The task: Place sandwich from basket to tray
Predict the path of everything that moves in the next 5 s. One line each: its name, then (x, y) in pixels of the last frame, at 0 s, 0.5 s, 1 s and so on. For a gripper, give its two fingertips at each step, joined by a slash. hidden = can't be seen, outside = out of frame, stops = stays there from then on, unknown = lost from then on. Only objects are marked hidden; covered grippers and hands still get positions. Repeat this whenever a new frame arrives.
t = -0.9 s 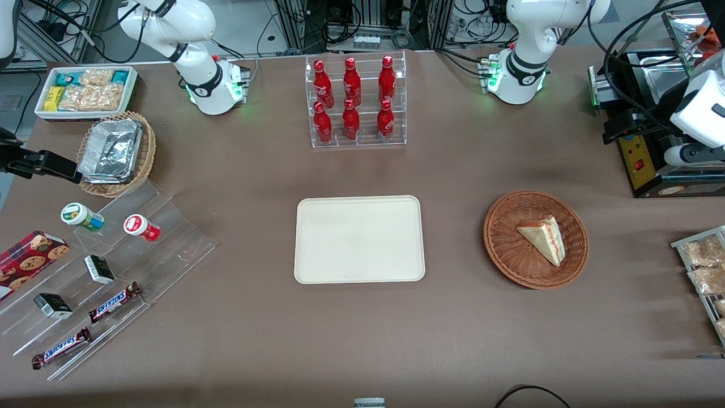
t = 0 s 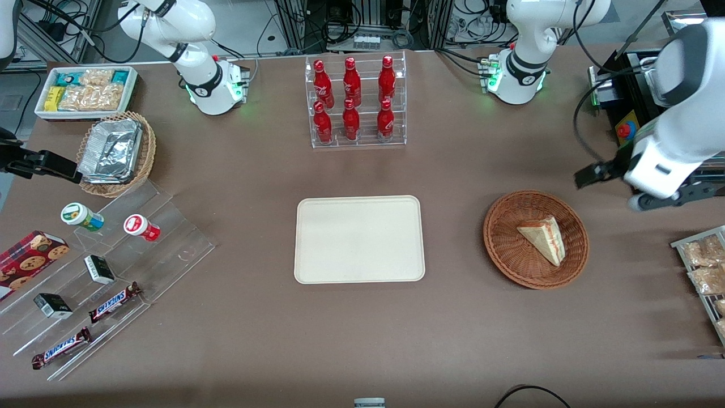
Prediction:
triangular sandwich: (544, 238) (544, 239) (544, 240) (545, 240) (548, 240) (551, 240) (526, 238) (463, 232) (410, 231) (389, 235) (390, 237)
gripper: (579, 183)/(619, 174) (549, 212)/(579, 195) (539, 222)/(565, 204) (531, 234)/(555, 217) (539, 233)/(555, 221) (547, 231)/(551, 227) (543, 226)/(548, 223) (462, 209)/(467, 208) (401, 205)/(407, 205) (388, 218)/(393, 218) (388, 221)/(393, 220)

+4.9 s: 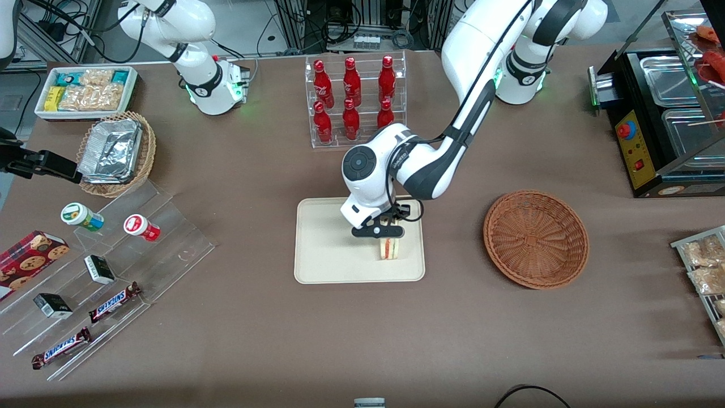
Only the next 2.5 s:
gripper: (389, 221)/(393, 221) (390, 223)/(395, 223) (384, 225)/(398, 225) (371, 227)/(402, 227) (396, 232)/(431, 227) (455, 255)/(493, 245)

